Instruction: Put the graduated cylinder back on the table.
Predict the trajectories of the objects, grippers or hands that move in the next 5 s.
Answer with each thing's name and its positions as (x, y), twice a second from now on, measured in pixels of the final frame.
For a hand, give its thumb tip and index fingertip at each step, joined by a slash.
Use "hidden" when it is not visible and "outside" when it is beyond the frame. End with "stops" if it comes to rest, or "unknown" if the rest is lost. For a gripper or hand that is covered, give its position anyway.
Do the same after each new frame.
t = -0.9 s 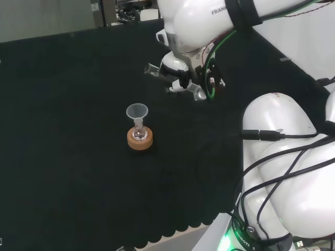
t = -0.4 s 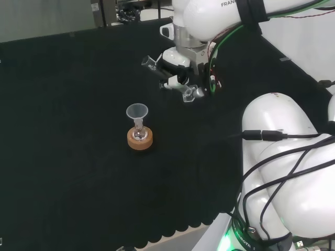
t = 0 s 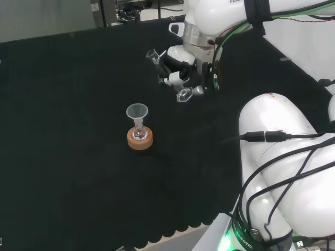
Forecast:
clear graduated cylinder: (168, 75) (162, 70) (159, 71) (160, 72) (159, 72) (159, 73) (159, 75) (160, 76) stops
five-fingered robot hand: (160, 81)/(159, 67) (154, 73)/(153, 61) (152, 72)/(152, 61) (153, 74)/(153, 64) (153, 75)/(153, 64) (152, 76)/(153, 65) (152, 77)/(153, 67) (154, 78)/(154, 68) (155, 79)/(154, 69) (156, 78)/(155, 65) (160, 69)/(159, 51)

